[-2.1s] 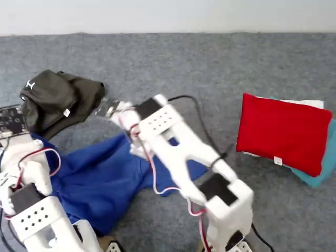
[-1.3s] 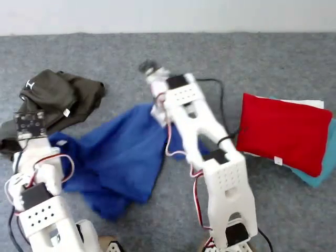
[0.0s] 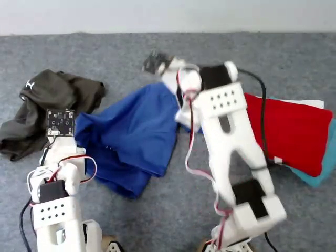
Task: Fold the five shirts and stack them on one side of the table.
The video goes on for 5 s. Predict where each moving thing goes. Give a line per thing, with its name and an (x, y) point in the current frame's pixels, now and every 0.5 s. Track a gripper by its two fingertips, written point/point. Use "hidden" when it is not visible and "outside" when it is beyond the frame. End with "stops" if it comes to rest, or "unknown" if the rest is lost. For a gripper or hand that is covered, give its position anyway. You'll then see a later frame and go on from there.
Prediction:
blue t-shirt: (139, 134) (139, 134) (139, 134) (139, 134) (139, 134) (135, 134) (131, 128) (152, 118) (194, 134) (152, 121) (148, 126)
left gripper: (75, 146)/(79, 145) (75, 146)/(79, 145) (75, 146)/(79, 145) (75, 146)/(79, 145) (75, 146)/(79, 145) (69, 136)/(73, 135) (45, 112)/(49, 111) (0, 103)/(4, 102) (7, 124)/(8, 122) (44, 69)/(48, 68) (71, 90)/(76, 90)
right gripper: (183, 119)/(189, 109) (164, 183)/(167, 168) (159, 186)/(161, 170) (158, 181)/(159, 170) (157, 177)/(158, 170) (161, 150)/(163, 146) (179, 84)/(183, 80) (236, 10)/(243, 6) (310, 11)/(314, 8) (199, 13)/(203, 11) (187, 46)/(191, 44)

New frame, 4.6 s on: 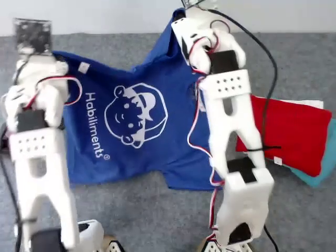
blue t-shirt: (143, 118) (149, 128) (153, 136) (152, 140) (152, 143) (151, 145) (150, 146) (151, 146) (150, 146) stops
left gripper: (51, 58)/(56, 57) (76, 99)/(80, 98) (91, 134)/(95, 134) (72, 147)/(76, 148) (70, 156)/(73, 157) (66, 159)/(69, 160) (62, 163)/(68, 167) (66, 159)/(82, 170) (68, 126)/(87, 125) (67, 128)/(78, 127) (65, 131)/(70, 129)
right gripper: (176, 14)/(181, 12) (189, 54)/(194, 51) (205, 93)/(209, 89) (226, 125)/(229, 120) (220, 160)/(222, 156) (220, 170)/(222, 166) (220, 165)/(224, 160) (213, 146)/(219, 139) (188, 113)/(200, 107) (196, 110)/(204, 106) (203, 108)/(208, 106)

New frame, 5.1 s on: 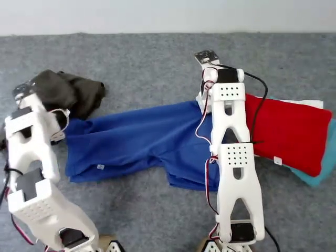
left gripper: (65, 131)/(68, 129) (64, 131)/(72, 127) (64, 131)/(76, 125) (65, 135)/(80, 127) (71, 152)/(86, 146) (71, 153)/(86, 146) (71, 154)/(85, 148) (66, 155)/(80, 148) stops
right gripper: (205, 108)/(209, 106) (206, 103)/(212, 99) (208, 98)/(216, 93) (207, 101)/(215, 94) (197, 140)/(201, 128) (189, 191)/(190, 178) (187, 185)/(188, 176) (188, 161)/(189, 155) (186, 175)/(187, 165) (185, 186)/(186, 177) (184, 185)/(185, 177)

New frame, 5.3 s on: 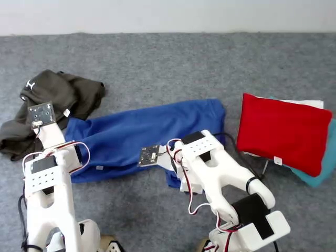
blue t-shirt: (150, 142) (150, 142) (150, 142) (147, 140) (145, 138) (143, 137) stops
left gripper: (65, 156)/(79, 150) (65, 156)/(79, 150) (65, 157)/(79, 151) (65, 158)/(79, 151) (65, 158)/(80, 151) (65, 158)/(80, 151) (63, 154)/(78, 148) (60, 149)/(75, 141) (59, 147)/(74, 139) (57, 145)/(72, 137) (57, 150)/(77, 141)
right gripper: (183, 189)/(184, 178) (183, 183)/(184, 178) (184, 172)/(185, 167) (184, 148)/(186, 144) (184, 124)/(187, 120) (184, 100)/(188, 96) (195, 126)/(200, 117) (183, 142)/(188, 134) (169, 133)/(173, 127) (154, 124)/(158, 120) (148, 119)/(152, 115)

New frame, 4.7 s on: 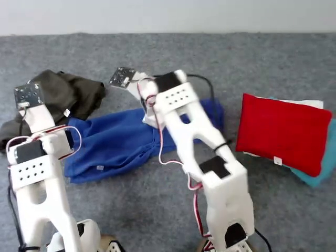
blue t-shirt: (142, 137) (142, 137) (142, 137) (143, 136) (147, 134) (151, 132) (160, 130) (164, 128) stops
left gripper: (56, 144)/(71, 137) (58, 155)/(80, 144) (60, 162)/(88, 150) (70, 157)/(95, 149) (101, 140)/(118, 135) (133, 122)/(141, 120) (171, 107)/(176, 108) (193, 106)/(197, 107) (171, 80)/(188, 81) (119, 87)/(137, 83) (85, 105)/(102, 98)
right gripper: (149, 121)/(152, 117) (148, 117)/(152, 113) (148, 114)/(151, 111) (153, 113)/(157, 109) (179, 104)/(183, 101) (205, 95)/(209, 92) (223, 90)/(227, 86) (225, 89)/(229, 86) (218, 91)/(222, 88) (177, 115)/(181, 112) (163, 130)/(167, 127)

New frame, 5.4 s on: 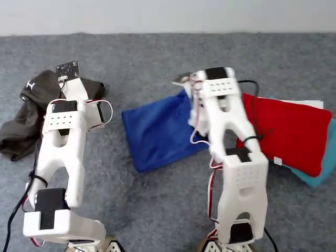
blue t-shirt: (166, 131) (166, 131) (170, 130) (170, 129) (170, 129) (170, 129) (170, 129) (170, 129) (170, 128) (172, 126) (175, 124)
left gripper: (87, 120)/(102, 114) (116, 117)/(129, 111) (132, 119)/(137, 117) (132, 119)/(137, 117) (117, 105)/(122, 103) (104, 119)/(110, 117) (106, 128)/(111, 126) (104, 120)/(117, 113) (107, 117)/(126, 105) (124, 128)/(145, 116) (135, 118)/(142, 114)
right gripper: (194, 126)/(198, 122) (190, 103)/(194, 100) (190, 102)/(194, 100) (184, 87)/(188, 84) (197, 98)/(202, 94) (184, 134)/(200, 131) (175, 137)/(196, 138) (181, 139)/(193, 139) (185, 141)/(190, 141) stops

